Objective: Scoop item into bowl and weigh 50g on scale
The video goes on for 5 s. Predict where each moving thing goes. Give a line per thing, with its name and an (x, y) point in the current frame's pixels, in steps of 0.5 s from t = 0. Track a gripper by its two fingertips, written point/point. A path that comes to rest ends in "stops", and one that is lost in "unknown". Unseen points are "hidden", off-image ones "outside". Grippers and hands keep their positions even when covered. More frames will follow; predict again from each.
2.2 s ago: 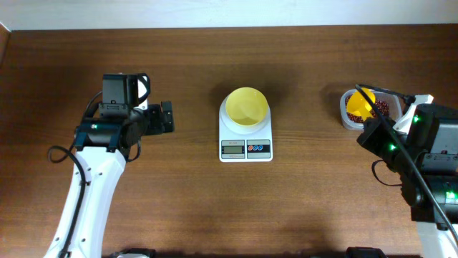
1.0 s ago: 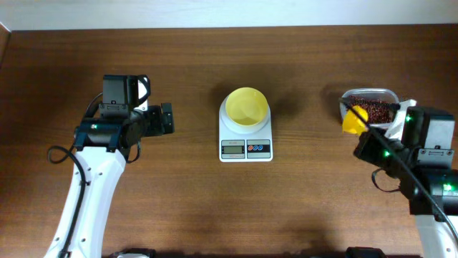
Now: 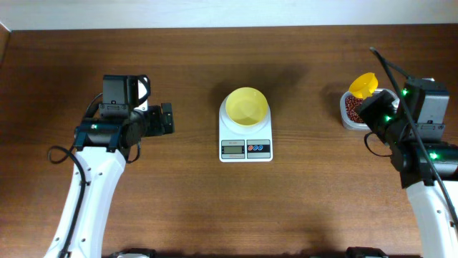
robot's left gripper: (131, 120)/(169, 116) (130, 120)/(168, 116) (162, 84)/(197, 95) (172, 91)/(203, 107) (232, 132)/(232, 132) (231, 130)/(231, 130) (250, 140)/(250, 140) (251, 148)/(251, 148) stops

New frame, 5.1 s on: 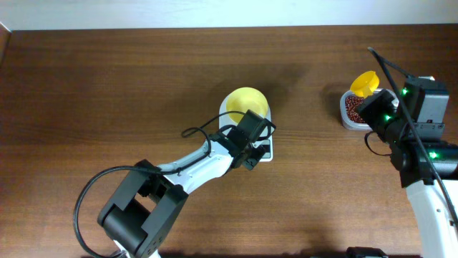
yellow measuring scoop: (366, 86) (364, 89) (361, 92) (372, 81) (414, 43) (407, 49) (407, 49) (399, 57) (388, 68) (376, 80) (374, 82)
robot's left gripper: (250, 150)/(250, 150) (235, 119)/(235, 119) (102, 116)/(132, 108) (100, 118)/(136, 109) (100, 119)/(136, 109) (100, 119)/(136, 109) (100, 119)/(136, 109) (100, 119)/(136, 109) (99, 118)/(135, 109) (199, 123)/(226, 138) (203, 112)/(234, 125)
robot's right gripper: (368, 100)/(368, 100) (367, 103)/(367, 103) (364, 106)/(364, 106) (364, 105)/(365, 105) (407, 68)/(407, 68) (406, 69)/(406, 69) (407, 70)/(407, 70) (379, 89)/(379, 89) (382, 95)/(383, 95) (382, 99)/(382, 99) (382, 99)/(382, 99)

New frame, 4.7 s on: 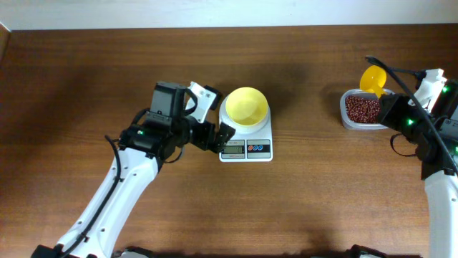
yellow measuring scoop: (374, 82) (374, 82) (373, 83) (381, 85) (389, 86) (377, 100) (370, 110) (370, 112) (371, 111) (381, 102) (355, 99)
robot's left gripper: (205, 119)/(233, 133) (208, 115)/(238, 130) (206, 142)/(236, 156) (201, 138)/(233, 153) stops
robot's right gripper: (382, 99)/(382, 99) (382, 99)/(382, 99) (382, 100)/(382, 100) (382, 100)/(382, 100) (393, 101)/(393, 101) (381, 115)/(381, 115) (380, 122)/(380, 122) (374, 124)/(374, 124) (378, 124)/(378, 124) (401, 125)/(401, 125) (376, 109)/(376, 109)

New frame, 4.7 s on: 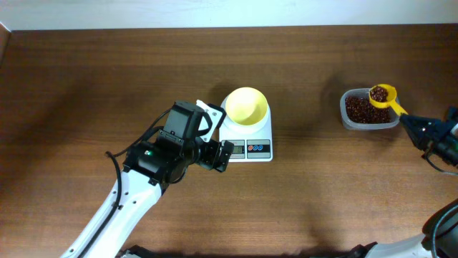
yellow measuring scoop: (386, 98) (335, 99) (284, 99) (254, 99) (255, 97) (257, 94) (313, 84) (370, 75) (398, 79) (384, 106) (368, 109)
robot's right gripper: (402, 118)/(402, 118) (326, 110)/(326, 111) (286, 111)/(286, 111) (272, 108)/(272, 108) (271, 107)/(271, 107) (273, 108)/(273, 107) (365, 85)/(365, 85) (405, 95)/(405, 95) (411, 98)/(411, 98) (392, 119)/(392, 119) (375, 119)/(375, 119)

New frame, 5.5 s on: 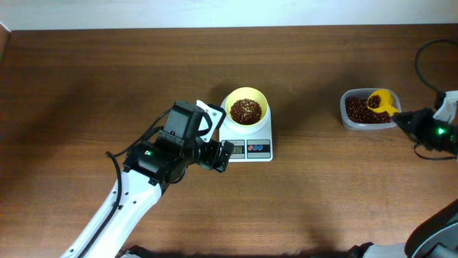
yellow measuring scoop: (383, 103) (317, 98) (264, 93) (260, 95) (254, 102) (253, 104) (253, 102) (352, 73) (373, 106) (360, 107) (326, 104)
robot's right gripper: (394, 117)/(394, 117) (363, 103)/(363, 103) (281, 102)/(281, 102) (272, 106)/(272, 106) (271, 114)/(271, 114) (273, 114)/(273, 113) (271, 111)/(271, 111) (395, 96)/(395, 96) (381, 117)/(381, 117) (387, 118)/(387, 118) (405, 112)/(405, 112)

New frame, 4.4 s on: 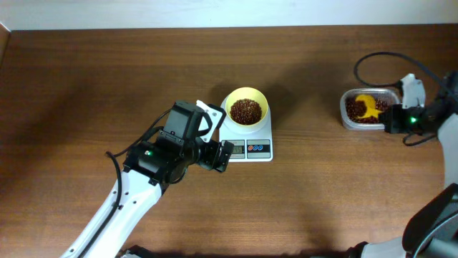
yellow measuring scoop: (367, 108) (333, 105) (298, 102) (283, 101) (268, 98) (264, 94) (268, 91) stops
robot's right gripper: (378, 116)/(378, 117) (409, 114)/(409, 114) (348, 105)/(348, 105) (309, 111)/(309, 111) (289, 109)/(289, 110) (290, 104)/(290, 104) stops

